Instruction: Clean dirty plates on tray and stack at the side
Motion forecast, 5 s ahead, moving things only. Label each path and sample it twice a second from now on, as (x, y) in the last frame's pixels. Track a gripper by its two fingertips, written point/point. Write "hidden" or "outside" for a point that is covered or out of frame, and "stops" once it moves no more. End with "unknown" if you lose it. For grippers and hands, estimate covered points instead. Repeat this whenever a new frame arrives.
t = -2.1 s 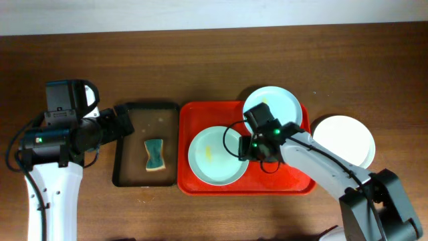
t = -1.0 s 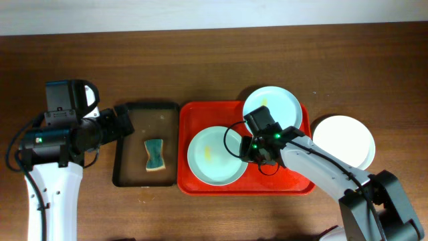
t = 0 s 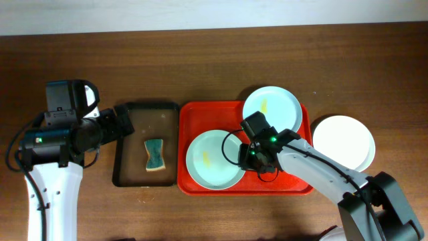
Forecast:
robot's left gripper: (93, 133)/(128, 119) (93, 133)/(128, 119) (93, 133)/(128, 119) (93, 133)/(128, 119) (93, 133)/(128, 119) (98, 145)/(133, 131) (134, 151)/(166, 145) (147, 152)/(160, 149) (152, 154)/(162, 153) (152, 154)/(158, 153) (156, 158)/(156, 158)

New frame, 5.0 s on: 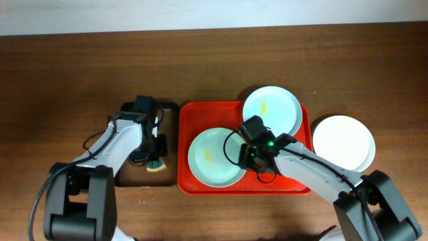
pale green plate: (218, 157) (218, 156) (218, 156) (217, 155) (214, 155) (213, 153) stops
green and yellow sponge: (156, 156) (153, 145) (155, 151) (152, 137) (155, 138) (163, 128) (163, 128) (175, 133) (195, 141) (199, 142) (200, 140)
robot's left gripper: (156, 158)/(156, 158) (151, 146)/(151, 146) (155, 152)/(155, 152) (150, 138)/(150, 138) (158, 137)/(158, 137) (165, 127)/(165, 127) (165, 127)/(165, 127) (189, 132)/(189, 132) (201, 143)/(201, 143) (211, 156)/(211, 156) (197, 147)/(197, 147)
robot's right gripper: (247, 162)/(250, 163) (247, 161)/(247, 161) (247, 160)/(247, 160) (246, 158)/(246, 158) (243, 159)/(243, 159) (244, 155)/(244, 155) (243, 154)/(244, 154) (240, 156)/(240, 156) stops

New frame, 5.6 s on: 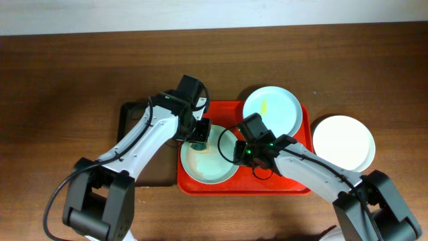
green and yellow sponge: (200, 138) (206, 147) (201, 143) (202, 145) (202, 143) (199, 143) (204, 149) (201, 147) (192, 141) (175, 141) (157, 148)
robot's left gripper: (203, 138)/(203, 138) (200, 149)/(200, 149) (203, 137)/(203, 137) (197, 145)/(197, 145) (207, 140)/(207, 140) (201, 143)/(201, 143) (207, 150)/(207, 150) (200, 139)/(200, 139) (207, 152)/(207, 152) (157, 136)/(157, 136) (155, 154)/(156, 154)

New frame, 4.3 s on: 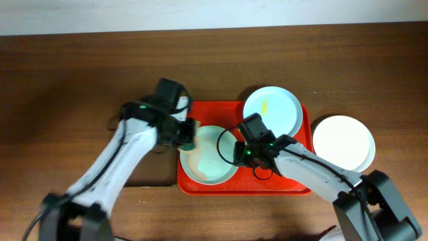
green and yellow sponge: (188, 137) (156, 148) (159, 147) (167, 149) (170, 149) (167, 145) (167, 137) (160, 149) (156, 160) (147, 155) (140, 148)
robot's left gripper: (190, 137)/(190, 137) (154, 147)/(154, 147) (158, 147)/(159, 147) (169, 149)/(169, 149) (171, 149)/(171, 149) (166, 145)/(167, 145) (168, 137)/(168, 137) (170, 144)/(170, 144) (157, 163)/(157, 163) (157, 163)/(157, 163) (140, 148)/(140, 148)

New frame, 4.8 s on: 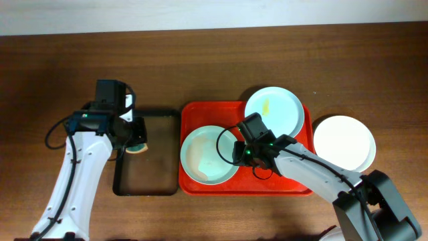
pale green plate: (211, 155) (211, 155) (211, 155) (208, 143) (203, 133) (186, 127) (170, 120) (154, 100) (154, 99) (153, 99) (162, 110)
green and yellow sponge: (136, 138) (146, 163) (144, 159) (144, 159) (144, 159) (144, 159) (144, 159) (144, 159) hidden hidden (144, 159)
robot's left gripper: (136, 137)/(136, 137) (136, 158)/(152, 155) (88, 127)/(119, 112) stops
robot's right gripper: (233, 156)/(245, 157) (233, 155)/(246, 156) (236, 154)/(241, 155) (239, 159)/(240, 159) (236, 131)/(236, 131) (217, 112)/(217, 112) (201, 116)/(201, 116) (182, 97)/(182, 97) (175, 95)/(175, 95) (176, 95)/(176, 95) (184, 97)/(184, 97)

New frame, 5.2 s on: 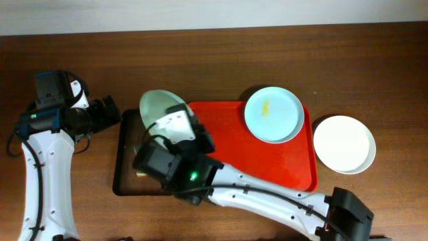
pale green plate: (168, 116) (249, 96) (335, 123) (344, 143) stops
light blue plate: (274, 115) (274, 115) (274, 115) (274, 115) (274, 115) (274, 115) (274, 115) (274, 115) (256, 131) (237, 146) (230, 153)
robot's right gripper: (196, 116)/(196, 116) (281, 107)/(281, 107) (371, 146)/(371, 147) (371, 163)/(373, 164) (332, 138)/(344, 145) (301, 122)/(315, 126) (297, 124)/(306, 126) (301, 125)/(302, 125) (292, 137)/(293, 137) (252, 155)/(267, 156) (253, 153)/(264, 154)

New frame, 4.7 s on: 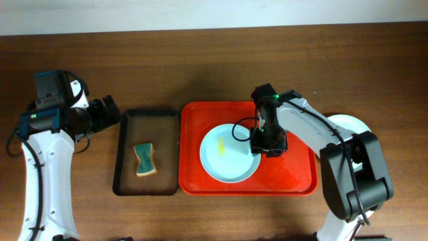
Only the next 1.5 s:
robot's right gripper: (254, 155)/(266, 156) (256, 145)/(269, 146) (259, 149)/(269, 153) (259, 154)/(264, 155)

